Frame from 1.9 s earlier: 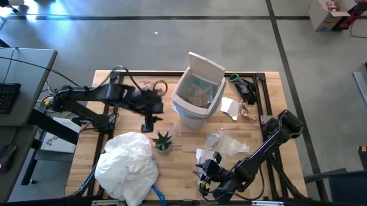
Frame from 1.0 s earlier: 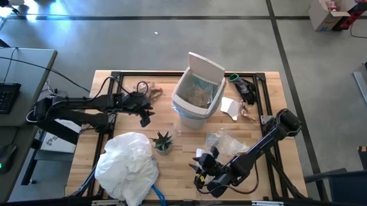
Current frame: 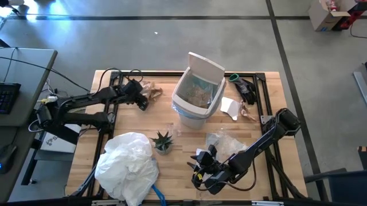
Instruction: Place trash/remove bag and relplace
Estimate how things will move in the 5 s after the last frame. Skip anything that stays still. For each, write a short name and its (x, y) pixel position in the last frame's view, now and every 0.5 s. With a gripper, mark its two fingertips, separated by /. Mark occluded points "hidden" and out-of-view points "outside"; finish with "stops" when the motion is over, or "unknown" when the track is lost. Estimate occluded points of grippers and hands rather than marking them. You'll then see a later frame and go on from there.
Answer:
crumpled brown paper: (146, 93) (149, 94) (152, 96) (155, 97) (155, 95) (159, 94) (175, 96) (192, 89) (198, 86) (199, 86) (201, 87)
shiny brown wrapper: (154, 93) (156, 97) (158, 101) (159, 104) stops
small brown paper scrap: (158, 92) (162, 95) (165, 99) (168, 102) (169, 103) (169, 103) hidden hidden (169, 103) stops
robot's left gripper: (139, 95)/(144, 99) (142, 97)/(148, 101) (147, 102)/(147, 102) (149, 100)/(149, 100) (145, 93)/(145, 93) (143, 89)/(143, 89) (164, 98)/(164, 98) (183, 87)/(183, 87) (186, 84)/(186, 84) stops
robot's right gripper: (188, 162)/(190, 157) (188, 162)/(190, 157) (188, 161)/(190, 157) (188, 161)/(190, 156) (188, 162)/(191, 157) (188, 162)/(191, 157) (188, 162)/(191, 157) (186, 167)/(188, 162) (184, 169)/(187, 164) stops

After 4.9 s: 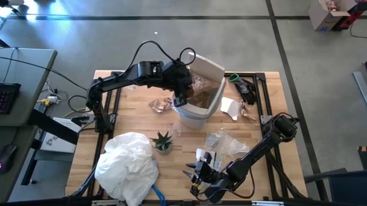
robot's left gripper: (188, 87)/(188, 87) (187, 83)/(187, 87) (186, 79)/(188, 85) (197, 83)/(197, 84) (195, 87)/(195, 87) (198, 81)/(198, 81) (175, 90)/(175, 90) (159, 108)/(159, 108) (160, 129)/(160, 129) (160, 138)/(160, 138) (160, 139)/(160, 139)
robot's right gripper: (183, 170)/(186, 165) (183, 170)/(186, 165) (183, 170)/(186, 165) (183, 170)/(186, 165) (183, 170)/(186, 165) (183, 170)/(186, 165) (183, 170)/(185, 165) (180, 163)/(183, 158) (181, 147)/(184, 143) (179, 142)/(182, 138) (175, 133)/(178, 130)

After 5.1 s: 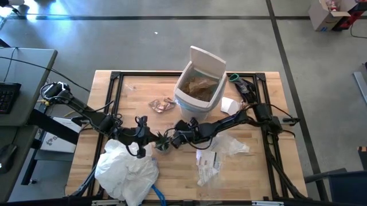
small clear plastic wrapper: (174, 130) (173, 130) (175, 131) (182, 138) (187, 142) (185, 134) (186, 111) (200, 78) (198, 79) (196, 80) (195, 81)
robot's right gripper: (175, 131)/(178, 128) (172, 134)/(175, 131) (180, 137)/(180, 137) (189, 146)/(189, 146) (187, 144)/(187, 144) (185, 135)/(185, 135) (191, 111)/(191, 111) (204, 81)/(204, 81) (204, 82)/(204, 82) (199, 85)/(199, 85) (198, 84)/(198, 84)

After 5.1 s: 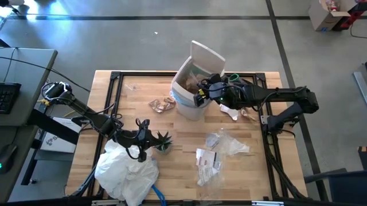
shiny brown wrapper: (159, 105) (159, 105) (159, 105) (159, 105) (159, 105) (159, 105) (161, 105) (159, 106) (157, 107) (158, 105) (173, 93)
robot's left gripper: (162, 143)/(162, 143) (162, 143)/(162, 143) (162, 143)/(162, 143) (157, 125)/(158, 125) (155, 110)/(157, 113) (155, 108)/(159, 112) (154, 104)/(158, 108) (155, 108)/(158, 111) (153, 112)/(153, 112) (159, 110)/(159, 110) (171, 90)/(171, 90)
robot's right gripper: (198, 84)/(198, 84) (195, 85)/(199, 82) (192, 97)/(195, 94) (196, 140)/(197, 136) (198, 152)/(199, 149) (202, 156)/(202, 153) stops

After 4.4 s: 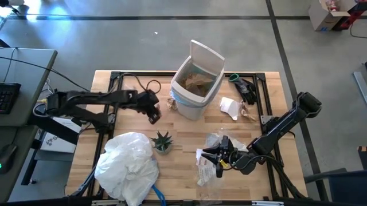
shiny brown wrapper: (155, 108) (170, 95) (185, 83) (194, 80) stops
robot's left gripper: (157, 111)/(157, 111) (168, 97)/(168, 97) (191, 75)/(191, 75) (194, 74)/(195, 77) (186, 69)/(189, 75) (168, 76)/(170, 83) (154, 95)/(155, 102) (144, 100)/(147, 106) (138, 90)/(142, 93) (131, 88)/(135, 89) (132, 87)/(136, 88)
robot's right gripper: (202, 154)/(203, 151) (202, 154)/(203, 151) (202, 152)/(203, 149) (199, 155)/(200, 152) (198, 158)/(199, 154) (200, 166)/(201, 163) (200, 173)/(201, 170) (198, 173)/(199, 170) stops

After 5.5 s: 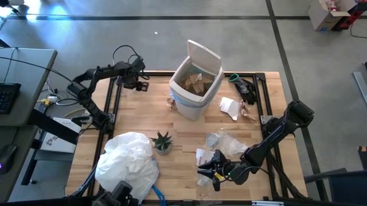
small clear plastic wrapper: (130, 89) (130, 93) (136, 96) (143, 95) (142, 94) (142, 95) (142, 97) (143, 100) (144, 100) (145, 97) (152, 77)
white trash bag with blue drawstring: (127, 168) (128, 168) (133, 172) (137, 175) stops
robot's left gripper: (133, 89)/(137, 90) (134, 93)/(138, 94) (147, 100)/(151, 101) (156, 97)/(158, 99) (140, 95)/(141, 98) (144, 97)/(147, 99) (146, 100)/(150, 101) (148, 101)/(152, 104) (149, 102)/(149, 103) (148, 101)/(148, 101) (155, 78)/(155, 78)

